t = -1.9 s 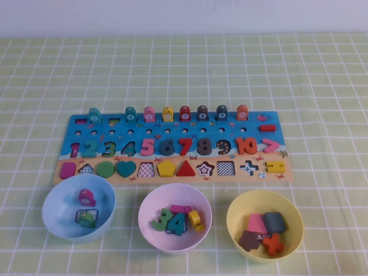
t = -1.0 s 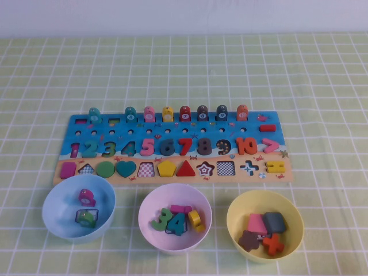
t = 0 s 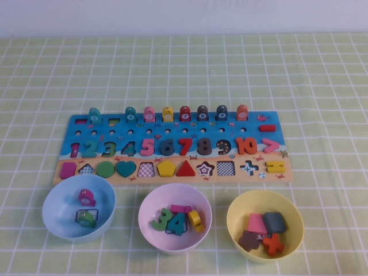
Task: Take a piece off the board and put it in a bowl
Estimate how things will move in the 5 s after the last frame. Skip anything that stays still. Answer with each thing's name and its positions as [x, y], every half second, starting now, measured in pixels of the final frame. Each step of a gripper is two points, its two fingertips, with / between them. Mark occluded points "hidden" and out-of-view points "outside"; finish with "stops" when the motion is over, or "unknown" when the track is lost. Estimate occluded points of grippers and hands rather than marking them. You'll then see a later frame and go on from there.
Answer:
robot's left gripper: outside outside outside [44, 103]/[44, 103] [113, 96]/[113, 96] [125, 101]/[125, 101] [125, 100]/[143, 104] [123, 110]/[143, 114] [119, 107]/[139, 111] [121, 107]/[141, 111] [123, 110]/[139, 113]

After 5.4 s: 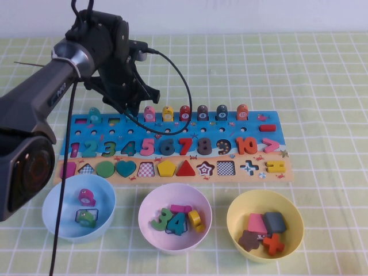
teal number 4 fish piece: [130, 114] [128, 100] [109, 104] [91, 120] hidden hidden hidden [71, 219] stops
robot's left gripper: [126, 110]/[135, 112] [125, 94]/[134, 96] [116, 58]/[126, 60] [72, 149]/[84, 154] [63, 189]/[75, 193] [72, 195]/[83, 198] [72, 192]/[88, 197] [53, 148]/[71, 154] [27, 161]/[28, 161] [27, 194]/[27, 194] [44, 212]/[45, 212]

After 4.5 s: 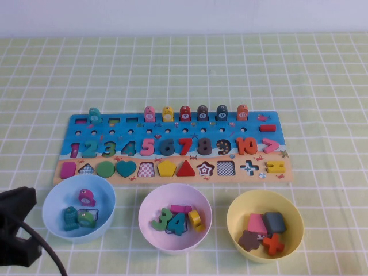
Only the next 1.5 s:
robot's left gripper: [27, 194]/[27, 194] [44, 212]/[45, 212] [26, 230]/[26, 230] outside

